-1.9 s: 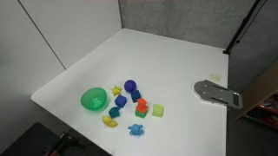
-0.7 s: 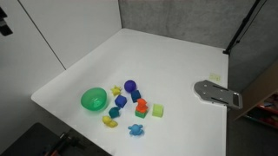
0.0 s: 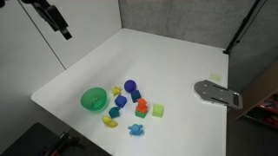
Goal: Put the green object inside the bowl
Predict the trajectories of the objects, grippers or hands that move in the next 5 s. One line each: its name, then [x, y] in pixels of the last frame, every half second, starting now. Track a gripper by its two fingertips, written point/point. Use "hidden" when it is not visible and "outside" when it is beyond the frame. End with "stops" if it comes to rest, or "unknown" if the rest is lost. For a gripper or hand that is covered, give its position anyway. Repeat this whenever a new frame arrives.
gripper: [69, 39]/[59, 32] [92, 65]/[84, 57] [105, 85]/[97, 77] [114, 101]/[105, 92] [119, 109]/[109, 101] [120, 108]/[108, 103] [120, 109]/[108, 103] [122, 110]/[109, 104] [120, 110]/[108, 105] [121, 113]/[109, 108] [119, 115]/[110, 111]

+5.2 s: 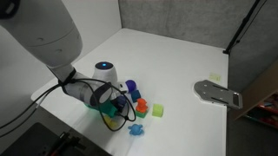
teal toy whale: hidden [109, 103] [105, 92] [91, 90] [86, 92] [89, 93] [94, 96] [97, 99] stops
gripper: [118, 114]/[111, 111] [115, 105]/[111, 104] [109, 93]/[106, 92] [96, 89]/[92, 88] [89, 92]/[85, 91] [95, 93]/[91, 92] [101, 94]/[94, 92] [103, 90]/[93, 84] [106, 84]/[96, 77] [109, 76]/[97, 68] [101, 68]/[89, 57]

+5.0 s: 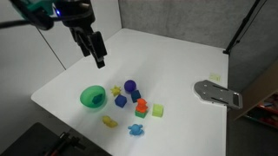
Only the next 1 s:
gripper: [101, 68]/[89, 57] [91, 63]/[71, 52] [85, 64]/[61, 54]

